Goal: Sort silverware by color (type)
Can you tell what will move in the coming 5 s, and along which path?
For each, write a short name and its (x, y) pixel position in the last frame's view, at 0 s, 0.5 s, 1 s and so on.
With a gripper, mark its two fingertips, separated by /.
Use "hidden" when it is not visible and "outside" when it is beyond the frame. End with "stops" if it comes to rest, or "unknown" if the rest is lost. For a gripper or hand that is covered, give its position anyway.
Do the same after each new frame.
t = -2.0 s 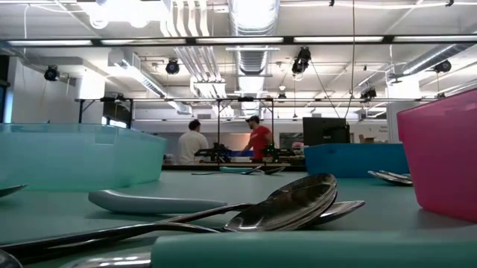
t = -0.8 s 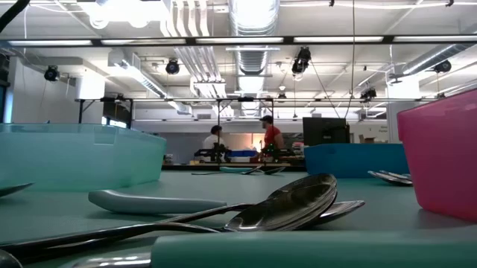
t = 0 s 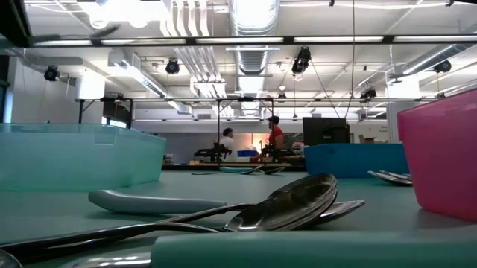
all-metal spoon: (209, 214) (209, 214) (209, 214) (204, 213) (186, 212) (187, 212) (193, 209) (263, 150) (376, 54) hidden hidden
spoon with grey-blue handle: (218, 207) (218, 207) (218, 207) (217, 207) (215, 205) (216, 205) (222, 204) (235, 203) (252, 202) (259, 202) (259, 202)
robot's left gripper: (27, 46)/(25, 46) (47, 106)/(47, 107) (72, 46)/(65, 29) outside (76, 3)/outside (75, 6)/outside (75, 7)/outside (74, 10)/outside (73, 16)/outside (73, 17)/outside (77, 16)/outside
robot's right gripper: outside outside (258, 91)/(249, 102) (228, 203)/(221, 202) (226, 206)/(220, 203) (181, 166)/(178, 167) (192, 236)/(188, 230) (204, 215)/(204, 215) (316, 25)/(316, 25) outside outside

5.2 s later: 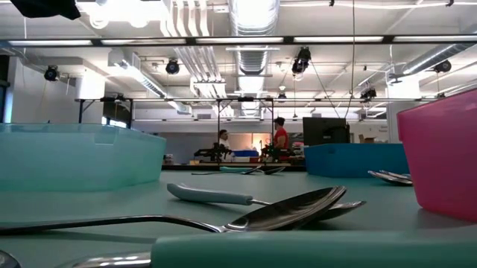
spoon with blue-green handle: hidden hidden hidden hidden hidden (13, 73) (43, 57) hidden hidden hidden hidden
robot's left gripper: (76, 16)/outside outside outside outside outside outside (47, 37)/(47, 36) (42, 113)/(43, 114) (74, 81)/(74, 76) (99, 73)/(100, 70) (115, 80)/(118, 79)
robot's right gripper: outside outside outside outside outside outside (420, 69)/(404, 72) (367, 83)/(361, 83) (394, 117)/(392, 112) (467, 144)/(462, 144) (467, 178)/(463, 177)

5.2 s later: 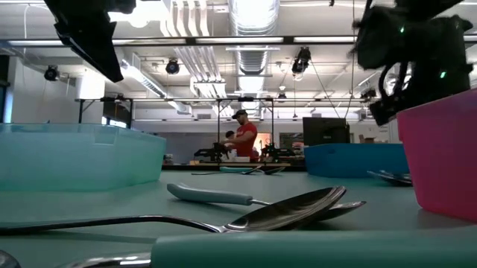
spoon with teal handle: (412, 179) (411, 177) (356, 98) (355, 122) (355, 141) hidden hidden hidden hidden hidden hidden
spoon with teal handle: (421, 179) (421, 179) (421, 179) (421, 179) (421, 179) (421, 179) (421, 179) (421, 179) (422, 177) (414, 161) (365, 122)
robot's left gripper: (117, 81)/(120, 80) (118, 81)/(121, 80) (130, 79)/(136, 79) (137, 84)/(144, 86) (135, 86)/(141, 89) (133, 90)/(139, 92) (139, 91)/(143, 93) (142, 90)/(145, 92) (143, 90)/(146, 92) (145, 89)/(149, 91) (147, 90)/(151, 91)
robot's right gripper: (460, 188)/(456, 186) (455, 181)/(454, 181) (349, 100)/(349, 101) (349, 122)/(349, 122) (354, 139)/(356, 138) (362, 127)/(365, 128) (420, 140)/(421, 140) (467, 151)/(466, 154) outside (449, 157)/(449, 158) (353, 111)/(353, 111)

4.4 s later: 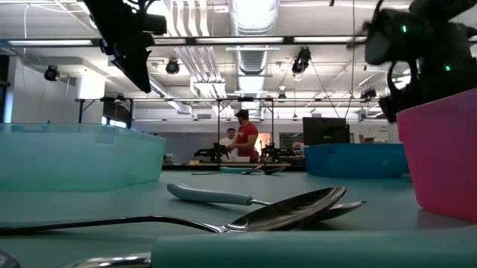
spoon with teal handle: (423, 169) (375, 130) hidden hidden hidden hidden hidden hidden hidden hidden hidden
spoon with teal handle: hidden hidden hidden hidden hidden hidden hidden (151, 132) (181, 104) (218, 69) (246, 58)
robot's left gripper: (144, 90)/(148, 91) (147, 90)/(151, 91) (142, 94)/(144, 95) (140, 131)/(140, 132) (140, 159)/(135, 161) (133, 173)/(128, 175) (132, 173)/(129, 174) (157, 136)/(157, 137) (179, 88)/(180, 87) (220, 44)/(221, 41) (246, 31)/(247, 28)
robot's right gripper: (469, 171)/(468, 172) (357, 109)/(357, 109) (367, 135)/(369, 133) (365, 136)/(369, 132) (364, 136)/(368, 132) (356, 135)/(361, 131) (354, 134)/(359, 130) (345, 129)/(350, 128) (292, 102)/(297, 106) (259, 59)/(263, 67) (253, 45)/(256, 54)

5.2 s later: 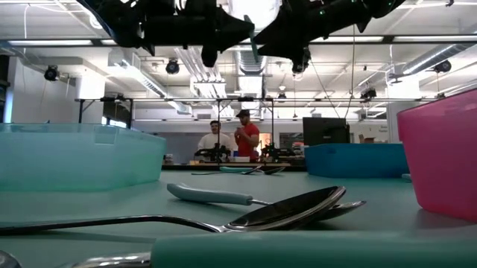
spoon with teal handle: (256, 57) (259, 49) (260, 48) (267, 52) (311, 88) (353, 122) hidden hidden hidden hidden hidden
all-metal spoon: hidden hidden hidden hidden hidden hidden hidden hidden hidden (153, 152) (177, 131)
robot's left gripper: (252, 30)/(252, 26) (253, 21)/(254, 17) (253, 19)/(253, 15) (252, 23)/(253, 8) (236, 49)/(239, 38) (161, 106)/(166, 104) (127, 132)/(133, 133) (107, 159)/(114, 164) (101, 179)/(105, 182) (123, 171)/(124, 171) (193, 125)/(193, 125)
robot's right gripper: (252, 42)/(255, 52) (250, 38)/(253, 48) (250, 39)/(251, 41) (255, 44)/(256, 45) (315, 88)/(315, 87) (350, 130)/(352, 128) (345, 127)/(350, 124) (342, 127)/(347, 125) (337, 126)/(342, 124) (337, 126)/(341, 124) (310, 114)/(315, 119)

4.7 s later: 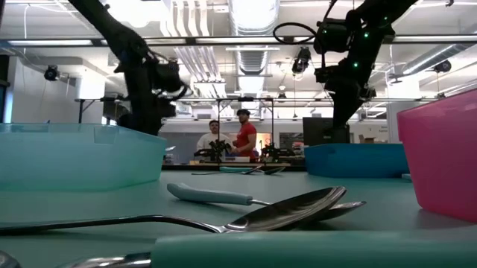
all-metal spoon: (153, 152) (193, 116) (234, 81) (258, 59) (258, 59) (261, 58) (275, 60) (302, 57) hidden hidden hidden
robot's left gripper: (151, 152)/(151, 152) (218, 108)/(218, 108) (257, 53)/(257, 53) (261, 46)/(261, 46) (262, 46)/(262, 46) (267, 43)/(267, 43) (267, 42)/(267, 41) (249, 69)/(250, 65) (225, 96)/(227, 93) (211, 105)/(212, 102) (185, 99)/(187, 95)
robot's right gripper: (335, 126)/(340, 124) (283, 96)/(288, 104) (261, 64)/(265, 76) (258, 56)/(262, 68) (257, 51)/(260, 64) (257, 50)/(259, 59) (258, 54)/(258, 54) (295, 66)/(295, 66) outside outside outside

